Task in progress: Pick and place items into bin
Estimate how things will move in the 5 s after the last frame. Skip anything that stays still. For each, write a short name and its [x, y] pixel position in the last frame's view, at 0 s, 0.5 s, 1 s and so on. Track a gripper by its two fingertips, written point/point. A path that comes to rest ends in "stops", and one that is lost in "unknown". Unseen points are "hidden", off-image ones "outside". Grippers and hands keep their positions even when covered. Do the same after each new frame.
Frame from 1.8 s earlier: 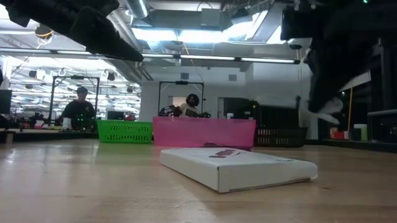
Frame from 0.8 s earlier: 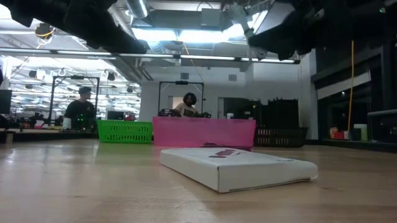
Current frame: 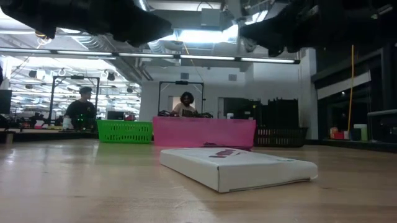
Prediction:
bundled white cable: [241, 26] [213, 28] [184, 29] [172, 30] [171, 30] [171, 30] [158, 31] [146, 34] [136, 45] [131, 60] [131, 71]
robot's left gripper: [173, 32]/[171, 26] [175, 30]/[173, 20] [172, 29]/[169, 18] [172, 28]/[169, 17] [176, 23]/[173, 12] [180, 21]/[179, 19] [178, 22]/[178, 20] [151, 24]/[151, 23] [142, 44]/[142, 43] [140, 64]/[141, 64] [139, 74]/[140, 74]
robot's right gripper: [239, 36]/[238, 36] [192, 41]/[192, 41] [171, 38]/[171, 38] [170, 37]/[170, 37] [170, 37]/[170, 37] [171, 41]/[171, 41] [172, 47]/[173, 48] [186, 47]/[186, 50] [213, 46]/[213, 46] [223, 49]/[223, 49] [223, 49]/[223, 49]

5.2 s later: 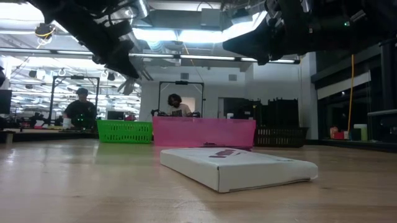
bundled white cable: [131, 74] [133, 80] [133, 87] [131, 103] hidden hidden hidden hidden hidden hidden hidden
robot's left gripper: [136, 77]/[137, 77] [135, 86]/[136, 86] [134, 92]/[134, 92] [133, 108]/[133, 109] [131, 116]/[131, 117] [129, 113]/[130, 116] [133, 99]/[133, 100] [142, 75]/[141, 74] [131, 73]/[131, 73] [130, 75]/[130, 75] [159, 84]/[159, 84]
robot's right gripper: [223, 49]/[223, 49] [223, 57]/[223, 57] [224, 59]/[224, 59] [224, 61]/[224, 61] [224, 62]/[224, 62] [224, 63]/[224, 63] [225, 64]/[225, 64] [227, 72]/[227, 73] [227, 70]/[227, 71] [227, 68]/[227, 68] [226, 67]/[226, 67]

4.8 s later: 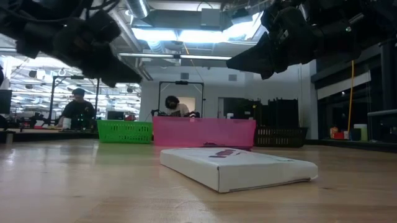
red scissors: [217, 148] [217, 148] [217, 148] [217, 148] [216, 148] [215, 148] [208, 143] [178, 114] [155, 84] [143, 76] [134, 72]
robot's left gripper: [141, 80]/[141, 79] [185, 83]/[185, 83] [203, 109]/[204, 109] [211, 114]/[215, 112] [210, 129]/[215, 128] [202, 152]/[206, 154] [197, 156]/[197, 156] [167, 114]/[167, 114] [147, 87]/[147, 87] [133, 72]/[132, 71] [130, 76]/[130, 75]
robot's right gripper: [227, 68]/[227, 68] [230, 58]/[230, 58] [244, 43]/[244, 44] [245, 48]/[245, 48] [245, 47]/[245, 47] [245, 47]/[245, 47] [245, 47]/[245, 48] [246, 53]/[246, 53] [247, 54]/[247, 55] [247, 54]/[247, 55] [246, 60]/[246, 61]

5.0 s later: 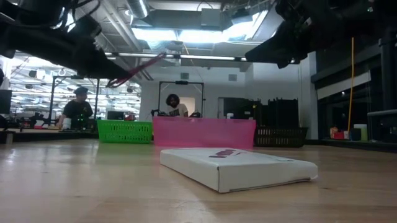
red scissors: [134, 72] [127, 81] [124, 91] [124, 98] [125, 105] [126, 116] [127, 125] [127, 132] stops
robot's left gripper: [130, 76]/[130, 75] [122, 85]/[123, 85] [120, 93]/[121, 93] [119, 102]/[120, 102] [119, 102]/[120, 102] [118, 119]/[119, 119] [118, 120]/[120, 120] [118, 120]/[121, 120] [132, 109]/[133, 108] [134, 81]/[133, 79] [125, 65]/[125, 65]

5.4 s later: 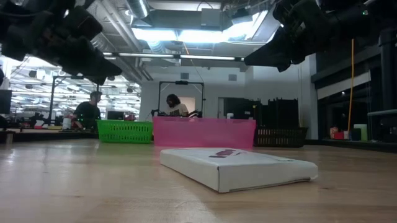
flat white cardboard box: [234, 166] [234, 166] [234, 166] [234, 166] [234, 166] [234, 166] [234, 164] [231, 163] [231, 163] [231, 163] [226, 160]
robot's left gripper: [121, 72]/[121, 72] [115, 72]/[115, 72] [117, 72]/[117, 72] [118, 73]/[118, 73] [117, 69]/[117, 69] [117, 73]/[116, 73] [116, 74]/[115, 74] [116, 75]/[114, 74] [122, 82]/[106, 67] [123, 84]/[105, 64] [126, 114]/[116, 93]
robot's right gripper: [245, 64]/[245, 65] [247, 59]/[247, 60] [245, 56]/[245, 57] [271, 75]/[270, 76] [290, 109]/[290, 109] [298, 129]/[298, 129] [297, 169]/[297, 169] [297, 170]/[297, 170] [296, 171]/[296, 171] [297, 171]/[297, 171] [289, 170]/[289, 170]

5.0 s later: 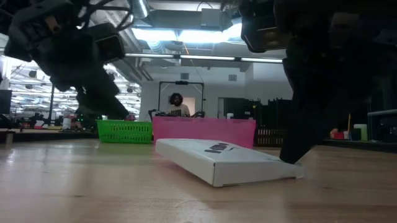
flat white cardboard box: [226, 160] [225, 160] [225, 160] [223, 159] [217, 157] [212, 155] [208, 144] [203, 129] [189, 109] [168, 86] [164, 80]
robot's left gripper: [126, 114]/[116, 93] [146, 147]/[146, 128] [160, 155]/[162, 135] [164, 149]/[167, 126] [165, 149]/[167, 125] [161, 145]/[161, 120] [173, 128]/[171, 113] [173, 126]/[171, 119] [156, 92]/[155, 88] [143, 76]/[142, 73] [144, 74]/[143, 71]
robot's right gripper: [289, 170]/[289, 170] [288, 170]/[288, 170] [287, 169]/[287, 169] [286, 169]/[286, 169] [276, 167]/[276, 167] [273, 166]/[273, 166] [272, 166]/[272, 166] [264, 159]/[264, 159] [227, 96]/[227, 96] [221, 70]/[221, 70] [178, 68]/[178, 68]

